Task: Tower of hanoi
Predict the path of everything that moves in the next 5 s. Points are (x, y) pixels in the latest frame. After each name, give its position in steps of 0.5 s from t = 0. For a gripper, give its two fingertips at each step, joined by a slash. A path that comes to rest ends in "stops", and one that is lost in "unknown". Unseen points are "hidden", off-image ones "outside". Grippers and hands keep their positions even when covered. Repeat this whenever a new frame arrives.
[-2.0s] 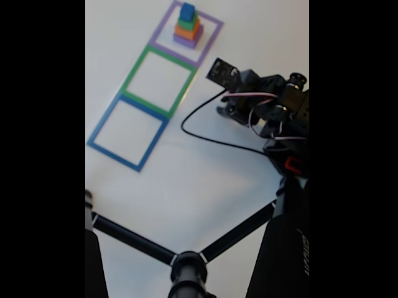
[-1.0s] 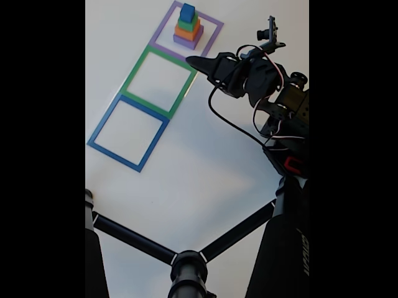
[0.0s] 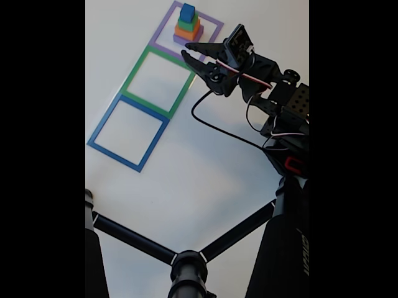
black robot gripper: (182, 52)/(186, 45) (188, 45)/(192, 39) (208, 31)/(213, 24) (223, 12)/(230, 7) (225, 1)/(233, 0) (216, 2)/(229, 0) (195, 6)/(216, 0) (185, 14)/(210, 0) (177, 19)/(206, 0) (175, 25)/(202, 4) (172, 25)/(197, 6)

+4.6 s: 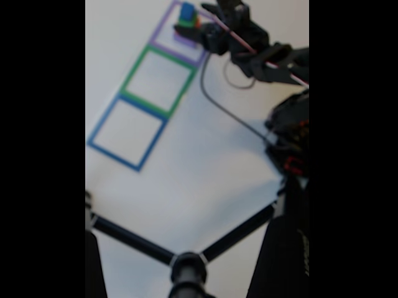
small blue cube: (187, 12) (186, 13) (185, 14) (185, 12) (187, 5) (211, 9) (234, 20) (222, 29) (198, 42) (178, 60) (171, 72)
black robot gripper: (174, 27)/(201, 5) (172, 25)/(196, 6) (170, 23)/(190, 7) (176, 16)/(189, 6) (179, 10)/(192, 1) (201, 18)/(217, 2) (222, 31)/(238, 10) (211, 40)/(225, 19) (189, 52)/(200, 33) (170, 68)/(181, 53) (164, 78)/(173, 64)

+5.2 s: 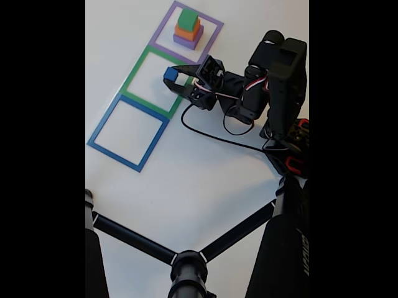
black robot gripper: (164, 81)/(173, 67) (160, 81)/(169, 68) (160, 84)/(169, 70) (159, 83)/(169, 68) (170, 57)/(177, 47) (212, 16)/(218, 8) (256, 3)/(265, 1) (232, 11)/(249, 0) (196, 22)/(221, 0) (182, 23)/(212, 0) (177, 29)/(208, 3)

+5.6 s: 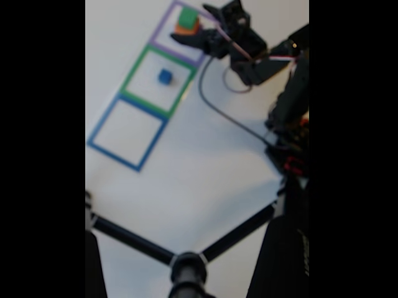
green cube: (188, 20) (188, 20) (187, 20) (187, 20) (187, 19) (182, 13) (190, 4) (226, 18) (228, 52) (195, 83) (152, 107)
black robot gripper: (171, 35)/(203, 6) (168, 37)/(199, 8) (170, 31)/(196, 10) (174, 26)/(193, 11) (177, 23)/(193, 11) (172, 19)/(189, 6) (179, 11)/(198, 0) (214, 29)/(234, 4) (218, 66)/(231, 35) (188, 97)/(196, 68) (147, 117)/(152, 95)

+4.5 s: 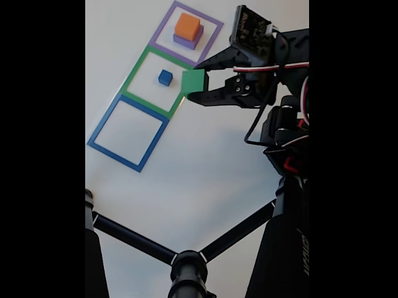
green cube: (195, 83) (152, 107) (144, 115) (136, 123) (135, 128) (139, 129) stops
black robot gripper: (188, 97)/(196, 68) (147, 117)/(152, 95) (140, 125)/(144, 104) (132, 133)/(136, 113) (132, 137)/(135, 117) (134, 139)/(137, 119) (133, 140)/(136, 116) (155, 107)/(158, 88) (183, 67)/(186, 55) (220, 45)/(226, 34) (199, 55)/(213, 35)

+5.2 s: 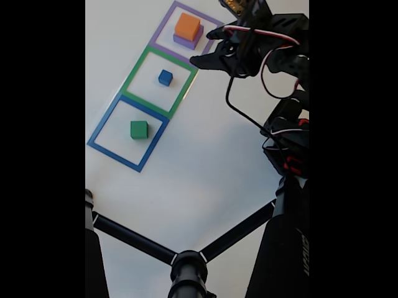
small blue cube: (165, 78) (165, 78) (165, 78) (165, 78) (165, 78) (166, 77) (165, 75) (165, 71) (185, 75) (204, 78) (220, 81)
black robot gripper: (190, 60)/(207, 35) (165, 73)/(182, 47) (160, 83)/(177, 57) (157, 88)/(172, 62) (155, 94)/(170, 68) (158, 90)/(170, 69) (160, 81)/(168, 69) (161, 78)/(169, 64) (181, 83)/(187, 65) (200, 88)/(205, 67) (216, 92)/(220, 68)

